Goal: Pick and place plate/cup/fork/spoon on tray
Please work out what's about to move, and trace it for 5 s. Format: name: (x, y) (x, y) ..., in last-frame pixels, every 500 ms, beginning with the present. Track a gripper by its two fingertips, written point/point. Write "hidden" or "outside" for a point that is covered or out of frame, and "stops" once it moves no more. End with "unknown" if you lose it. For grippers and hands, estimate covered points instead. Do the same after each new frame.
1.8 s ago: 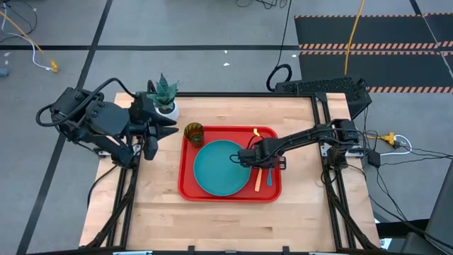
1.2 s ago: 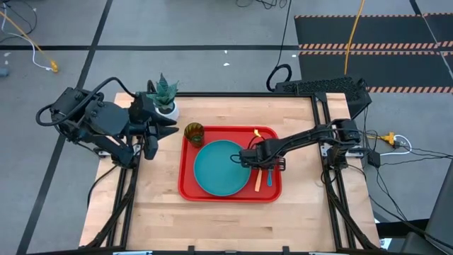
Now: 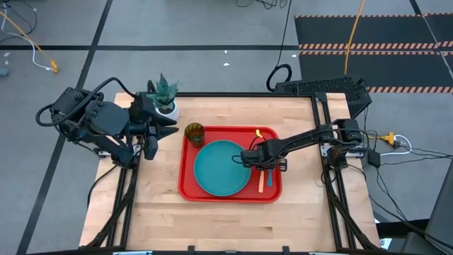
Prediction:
robot's right gripper: (261, 167)/(262, 167) (259, 166)/(260, 166) (258, 163)/(259, 163) (258, 163)/(259, 163) (256, 163)/(260, 163) (256, 163)/(260, 163) (261, 166)/(265, 166) (268, 162)/(272, 162) (261, 163)/(265, 163) stops

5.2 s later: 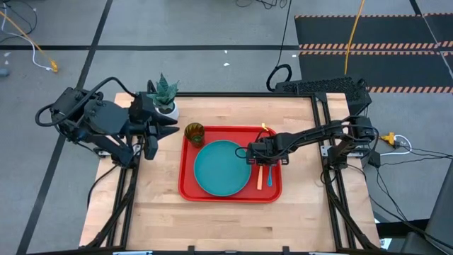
robot's left gripper: (178, 123)/(179, 129) (177, 113)/(179, 121) (172, 118)/(175, 124) (177, 120)/(180, 127) stops
robot's right gripper: (259, 163)/(263, 163) (259, 163)/(263, 163) (259, 163)/(263, 163) (260, 164)/(264, 163) (260, 164)/(264, 165) (259, 166)/(263, 166) (257, 165)/(261, 164) (259, 164)/(260, 164) (257, 162)/(258, 162) (256, 162)/(257, 162) (252, 157)/(253, 158)

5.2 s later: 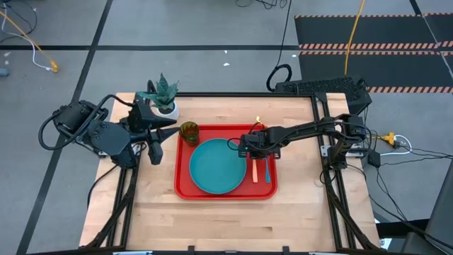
robot's right gripper: (253, 157)/(254, 157) (254, 157)/(255, 157) (253, 156)/(254, 156) (254, 157)/(255, 157) (252, 157)/(253, 158) (251, 158)/(255, 158) (252, 158)/(257, 158) (261, 156)/(266, 156) (263, 157)/(268, 157) stops

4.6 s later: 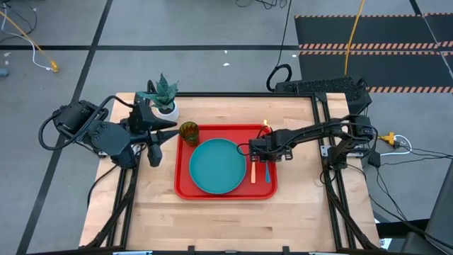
robot's left gripper: (178, 125)/(180, 131) (178, 125)/(180, 132) (178, 125)/(180, 132) (178, 125)/(180, 132) (178, 125)/(180, 132) (178, 125)/(180, 131) (178, 125)/(180, 131) (178, 125)/(180, 132) (178, 125)/(180, 132) (174, 127)/(177, 133) (176, 141)/(179, 147)

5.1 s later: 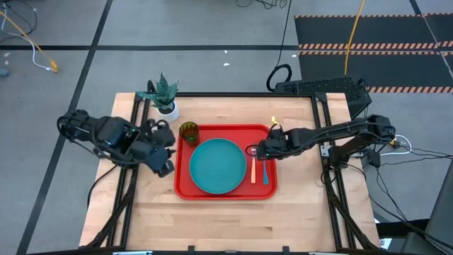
robot's left gripper: (173, 145)/(176, 151) (153, 157)/(157, 161) (156, 170)/(160, 173) (156, 173)/(156, 173) (161, 172)/(161, 172) (169, 167)/(169, 167) (174, 166)/(175, 166) (176, 167)/(176, 167) (177, 170)/(177, 170) (173, 168)/(173, 168) (173, 166)/(173, 166)
robot's right gripper: (267, 154)/(272, 154) (280, 150)/(285, 149) (283, 149)/(288, 148) (283, 147)/(288, 146) (283, 148)/(288, 146) (283, 149)/(288, 147) (283, 149)/(288, 147) (284, 147)/(289, 145) (285, 146)/(290, 144) (293, 158)/(298, 157) (287, 162)/(291, 162)

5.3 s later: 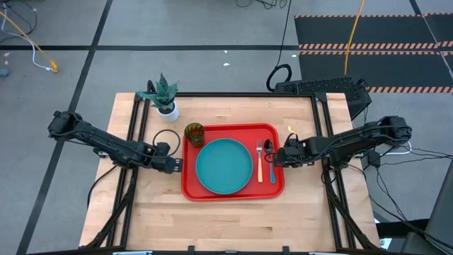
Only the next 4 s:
robot's right gripper: (282, 163)/(287, 163) (282, 165)/(283, 165) (281, 170)/(282, 170) (280, 174)/(282, 174) stops

